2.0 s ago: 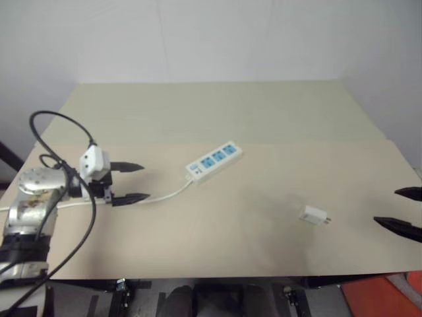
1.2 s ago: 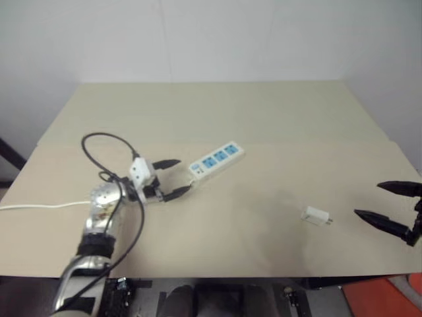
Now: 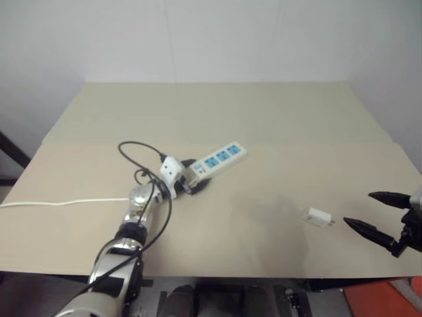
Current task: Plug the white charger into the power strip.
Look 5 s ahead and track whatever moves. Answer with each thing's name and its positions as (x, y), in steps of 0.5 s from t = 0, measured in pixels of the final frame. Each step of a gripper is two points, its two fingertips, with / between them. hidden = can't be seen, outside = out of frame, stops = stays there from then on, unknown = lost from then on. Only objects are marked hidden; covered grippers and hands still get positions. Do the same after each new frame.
white power strip with blue sockets: (217, 162) (217, 162) (217, 162) (217, 162) (233, 203) (235, 199) stops
white charger: (317, 217) (317, 217) (317, 217) (317, 217) (317, 217) (317, 217) (317, 217) (317, 217) (318, 217) (318, 217) (275, 177)
left gripper: (196, 160)/(212, 178) (195, 159)/(211, 176) (195, 160)/(211, 178) (197, 162)/(210, 176) (208, 192)/(211, 214) (210, 188)/(213, 212) stops
right gripper: (368, 194)/(343, 218) (368, 195)/(343, 219) (365, 189)/(340, 214) (365, 188)/(340, 213) (365, 186)/(340, 211) (360, 191)/(339, 217) (322, 191)/(310, 217) (310, 194)/(301, 217) (311, 199)/(303, 217) (312, 204)/(305, 218) (272, 166)/(265, 179)

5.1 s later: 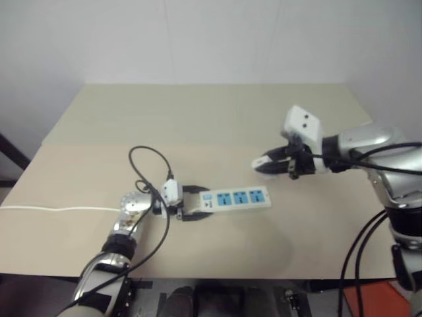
white power strip with blue sockets: (235, 199) (233, 205) (235, 209) stops
white charger: (264, 167) (228, 172) (221, 185) (222, 194) (225, 197) stops
left gripper: (210, 189)/(214, 213) (209, 193)/(211, 218) (210, 197)/(211, 221) (210, 198)/(211, 223) (210, 198)/(211, 223) (210, 198)/(211, 223) (209, 198)/(210, 222) (209, 198)/(210, 222) (210, 198)/(211, 223) (206, 192)/(209, 221) (163, 172)/(168, 197)
right gripper: (262, 157)/(255, 169) (227, 159)/(222, 170) (220, 173)/(216, 184) (220, 183)/(217, 193) (224, 186)/(220, 197) (223, 188)/(219, 199) (221, 188)/(217, 200) (223, 188)/(220, 205) (226, 187)/(225, 213) (244, 183)/(242, 210) (300, 195)/(296, 224)

